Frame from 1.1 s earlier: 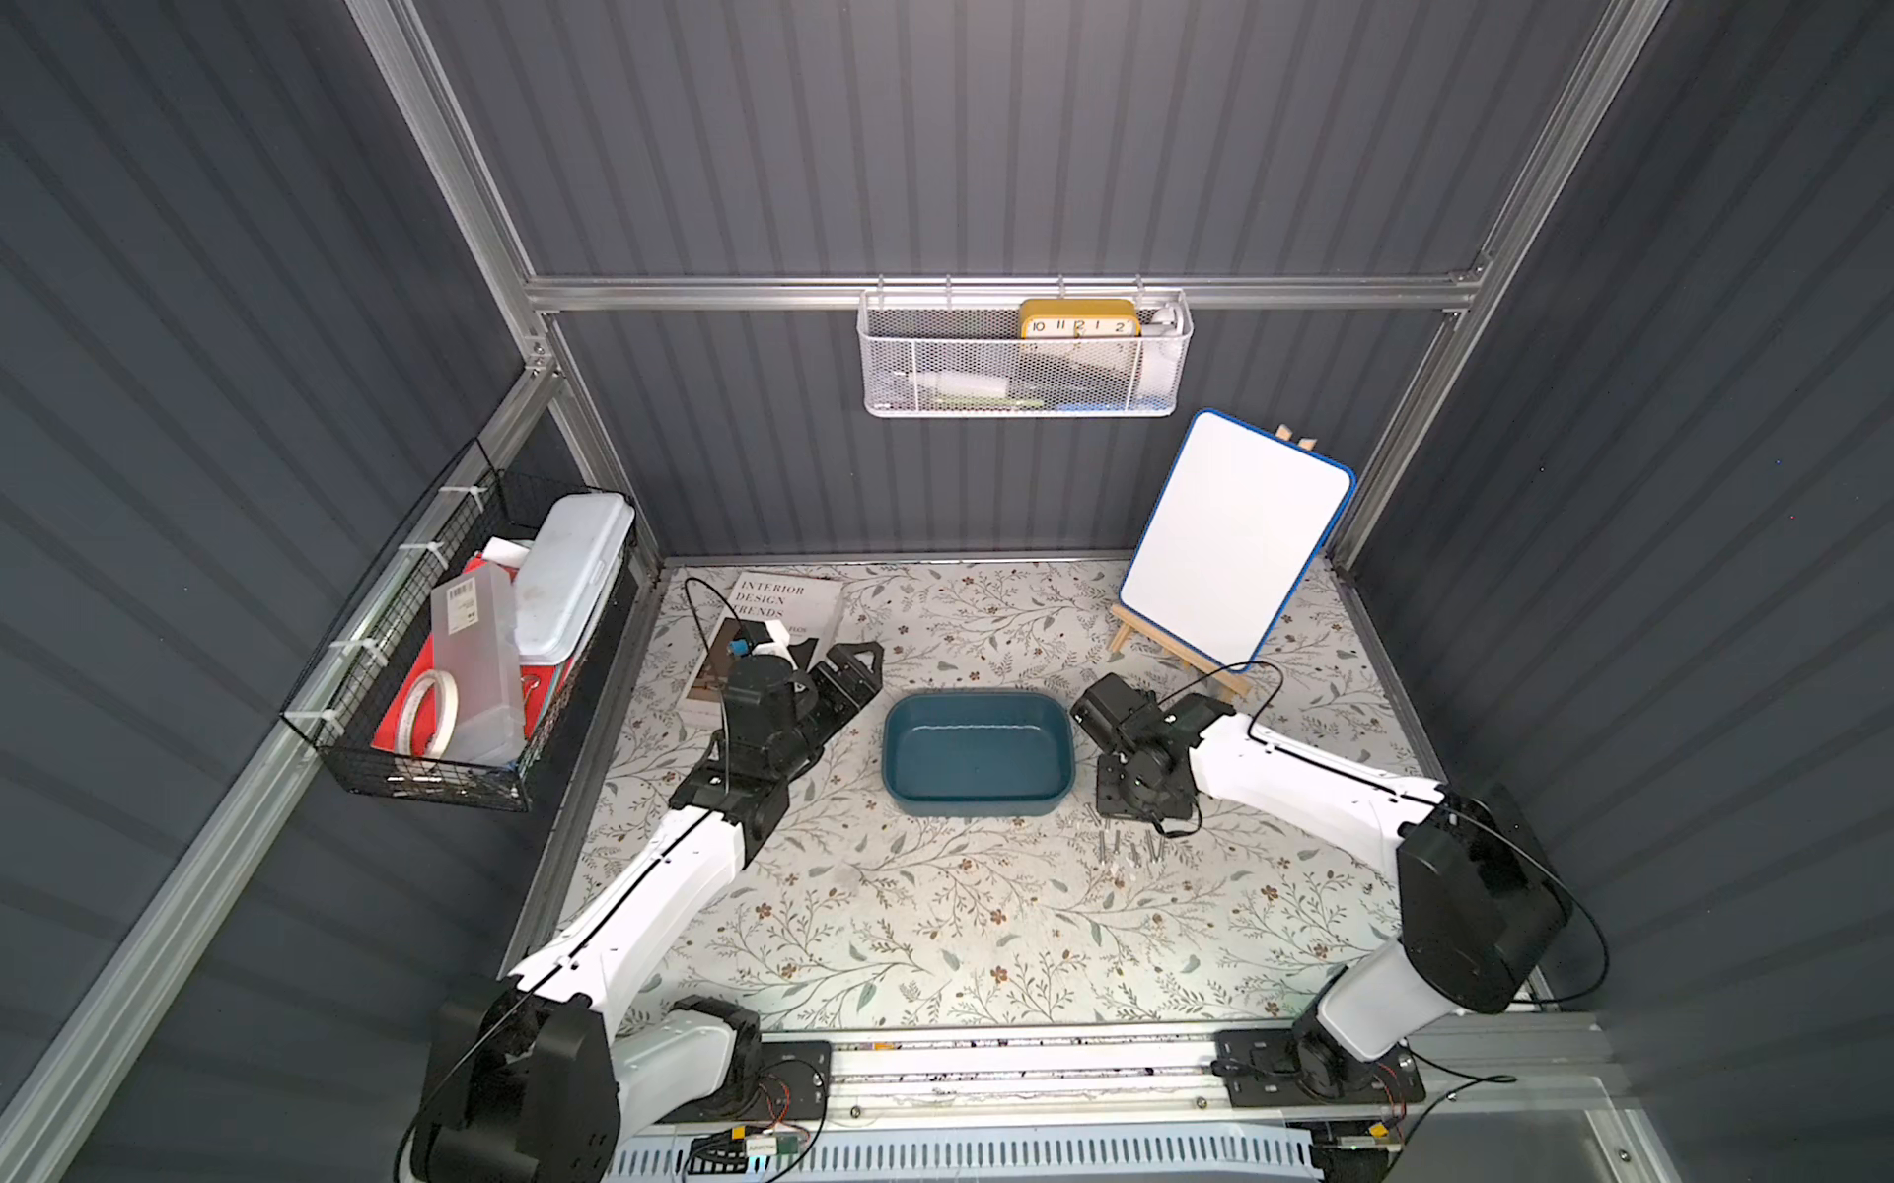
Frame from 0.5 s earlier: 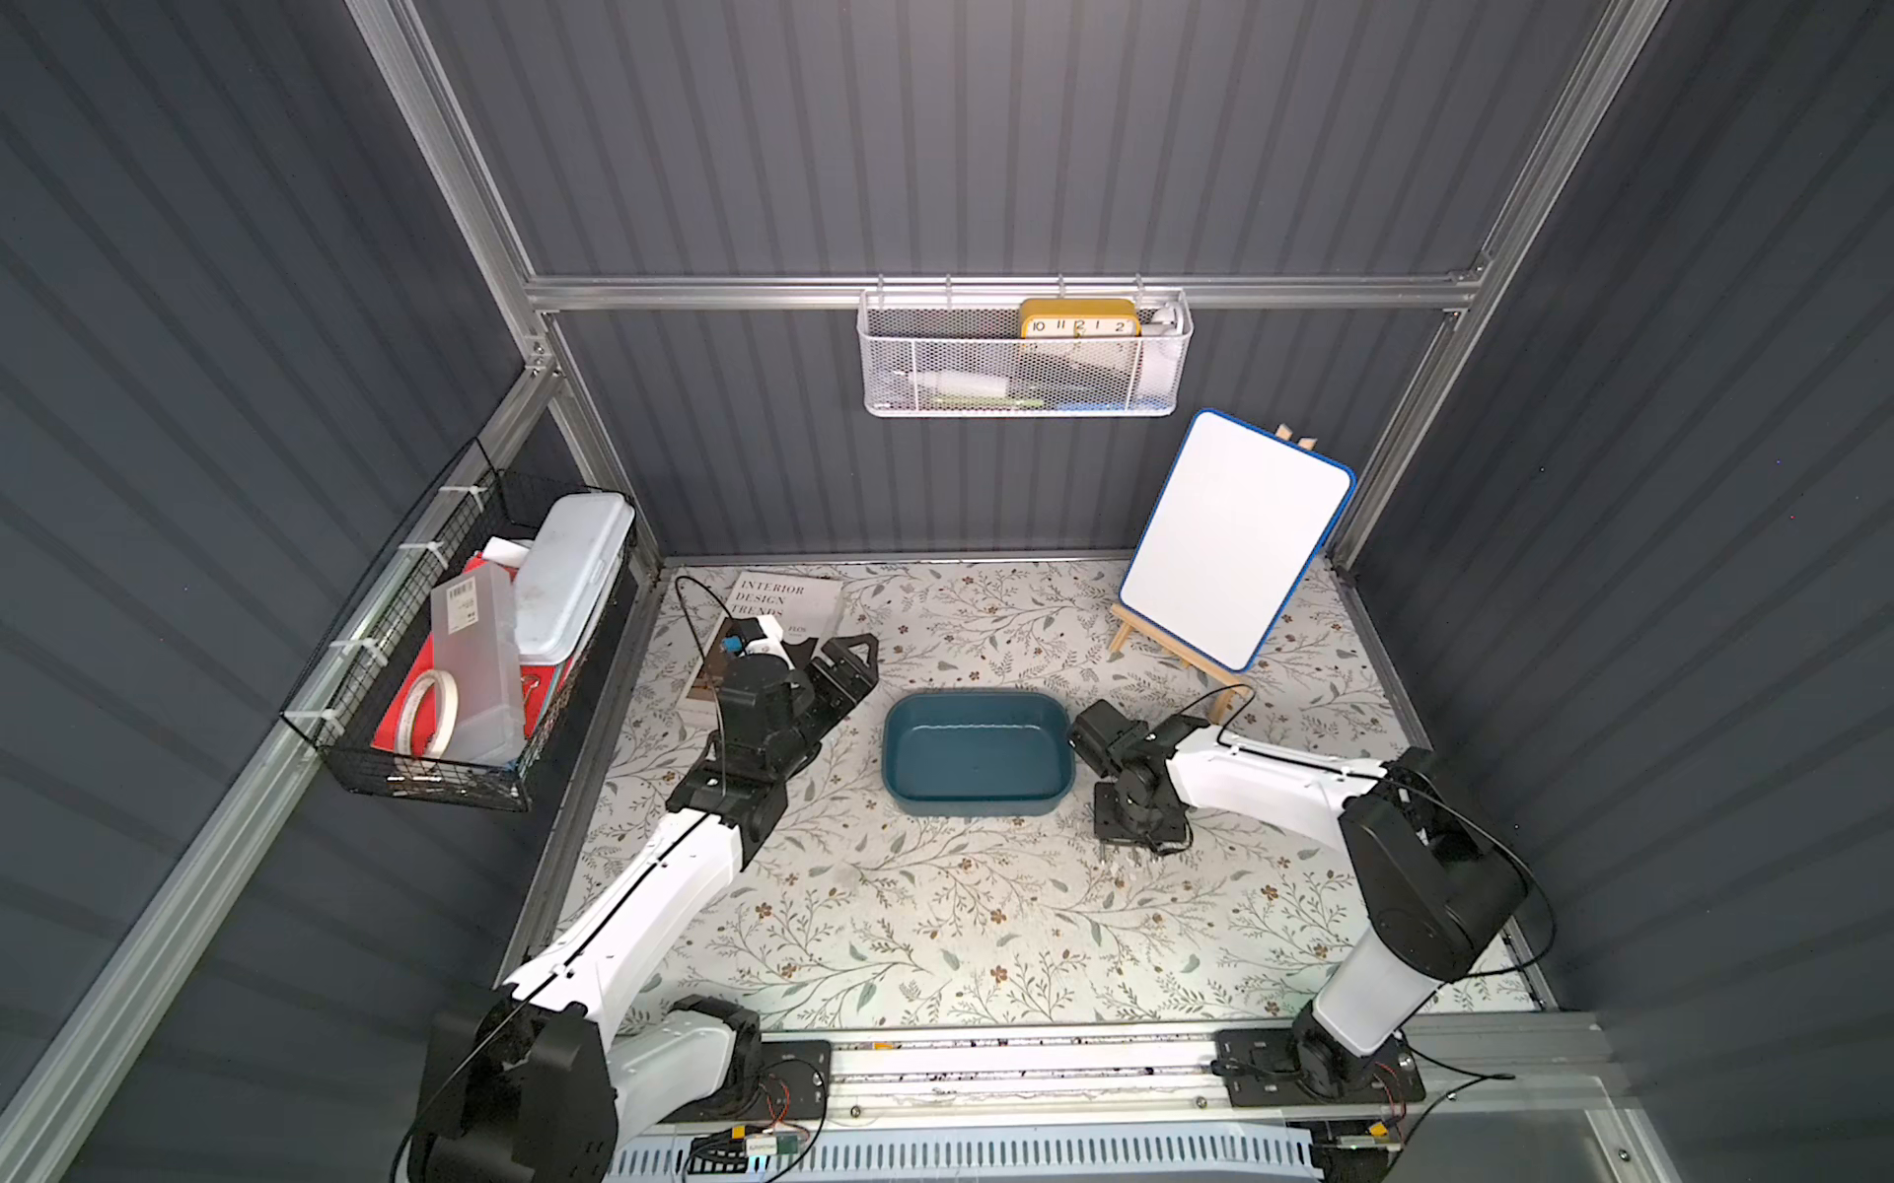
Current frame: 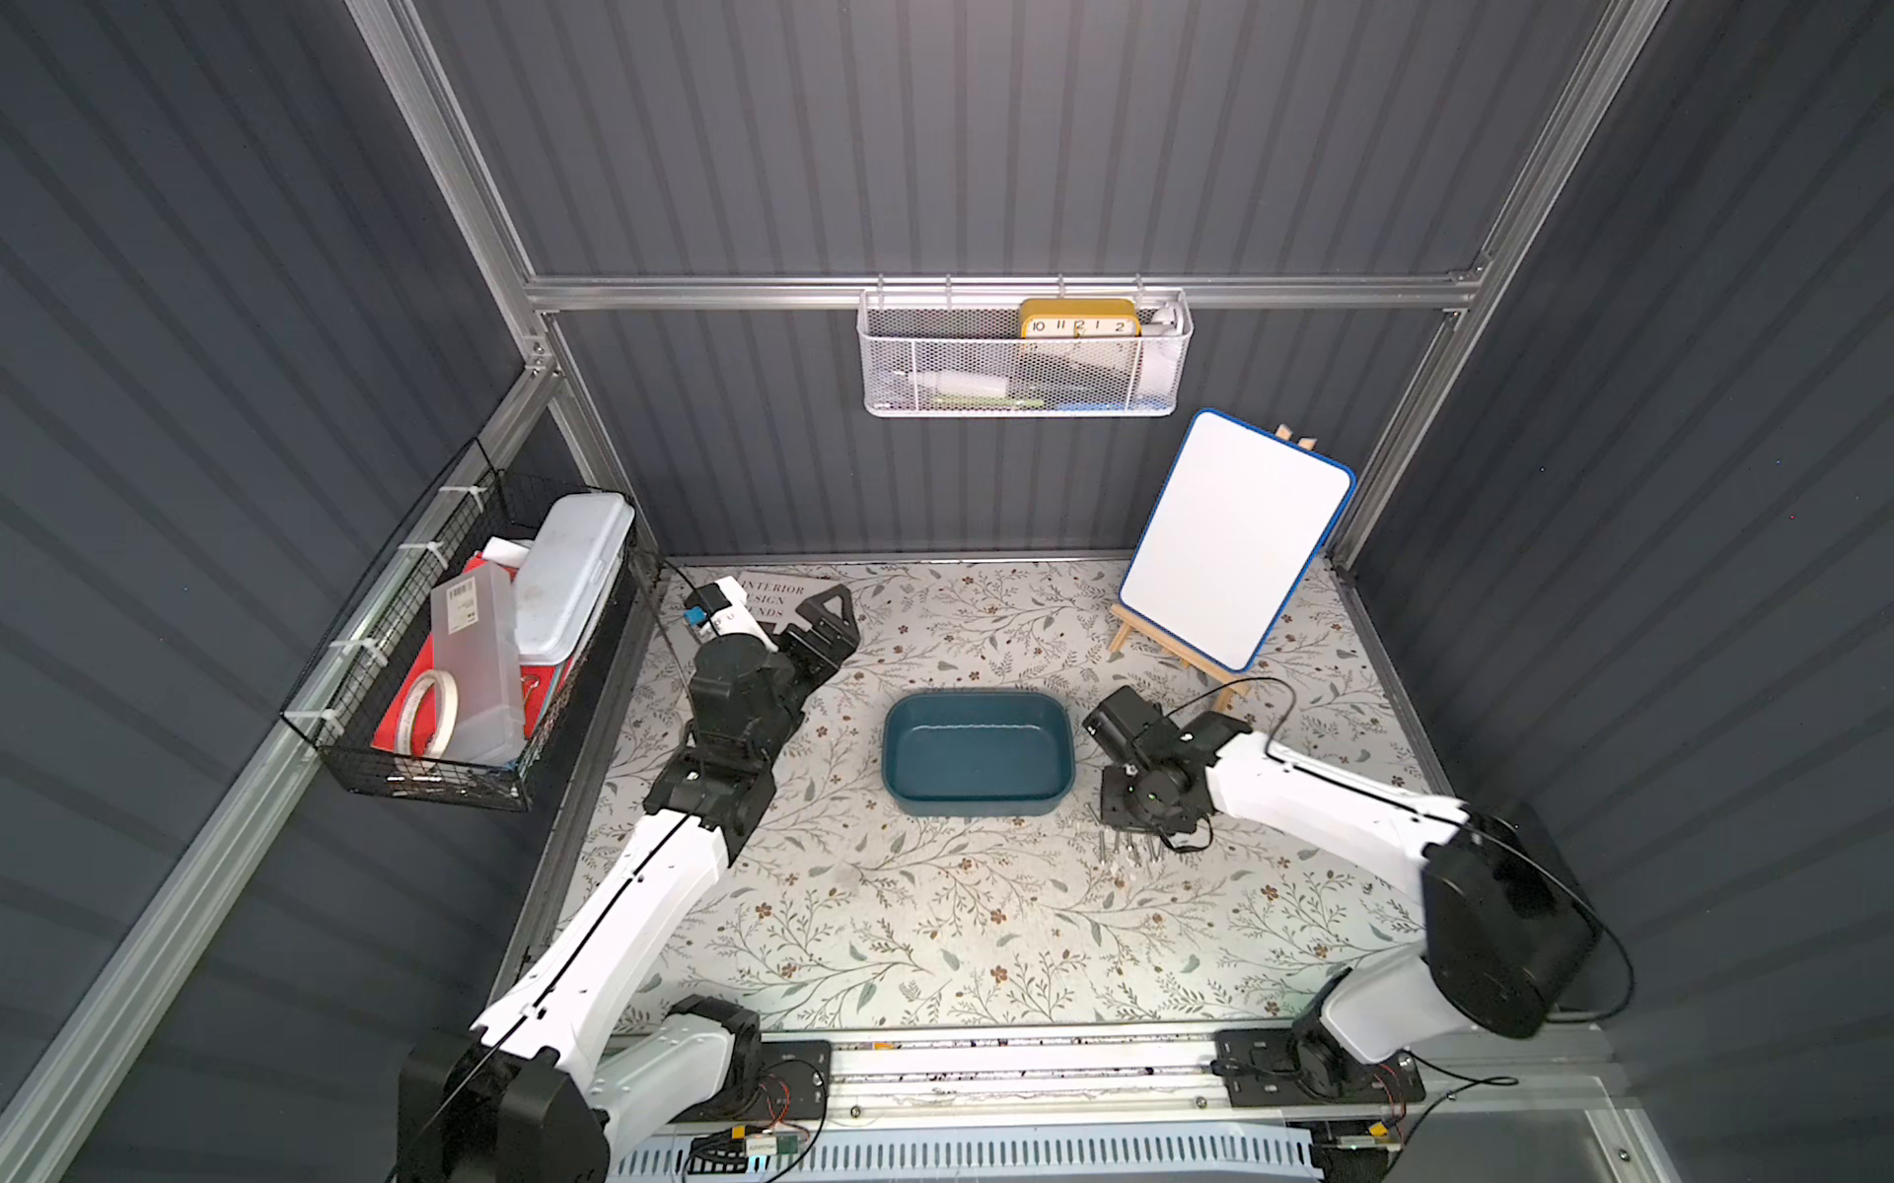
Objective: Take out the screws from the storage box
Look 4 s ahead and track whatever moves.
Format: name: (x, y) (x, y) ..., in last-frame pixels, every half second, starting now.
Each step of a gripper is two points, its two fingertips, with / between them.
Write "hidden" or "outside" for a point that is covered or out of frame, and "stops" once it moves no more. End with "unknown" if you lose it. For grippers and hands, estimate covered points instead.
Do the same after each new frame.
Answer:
robot's left gripper: (800, 632)/(844, 590) (680, 600)/(742, 557) (681, 616)/(760, 585) (608, 644)/(682, 607) (625, 614)/(704, 599) (684, 576)/(759, 583) (691, 583)/(763, 589) (675, 634)/(751, 627) (660, 634)/(736, 620)
robot's right gripper: (1120, 811)/(1136, 813) (1217, 750)/(1289, 770) (1248, 745)/(1334, 761) (1273, 738)/(1350, 762) (1235, 713)/(1305, 728) (1224, 706)/(1293, 716) stops

